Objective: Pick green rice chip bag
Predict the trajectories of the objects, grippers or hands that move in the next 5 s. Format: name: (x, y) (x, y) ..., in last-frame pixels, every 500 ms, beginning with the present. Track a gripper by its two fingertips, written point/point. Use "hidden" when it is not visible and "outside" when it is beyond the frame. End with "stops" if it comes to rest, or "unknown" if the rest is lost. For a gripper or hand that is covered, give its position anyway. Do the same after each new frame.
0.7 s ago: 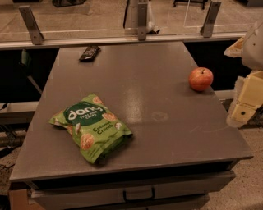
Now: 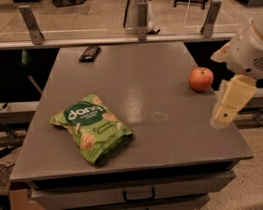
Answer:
green rice chip bag: (92, 127) (92, 127) (92, 127) (92, 127) (91, 125) (91, 121) (90, 115) stops
robot gripper: (216, 125)/(212, 58) (168, 132)/(168, 70) (125, 145)/(128, 85) (105, 158)/(111, 98) (98, 156)/(103, 108) (97, 140)/(100, 113) (98, 114)/(98, 110) (96, 105)/(97, 101) (95, 103)/(96, 99) (94, 112)/(98, 95) (93, 134)/(106, 80)

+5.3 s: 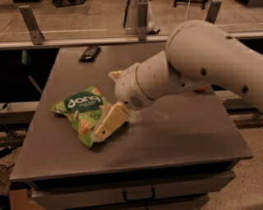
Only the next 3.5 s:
green rice chip bag: (90, 115) (90, 114) (89, 111) (88, 109) (88, 109) (91, 102) (91, 88) (89, 78)
robot gripper: (95, 139)/(109, 75) (93, 141)/(107, 86) (93, 137)/(102, 104) (93, 136)/(101, 106) (93, 135)/(100, 106) (96, 109)/(102, 95) (94, 86)/(100, 74) (92, 75)/(98, 62)

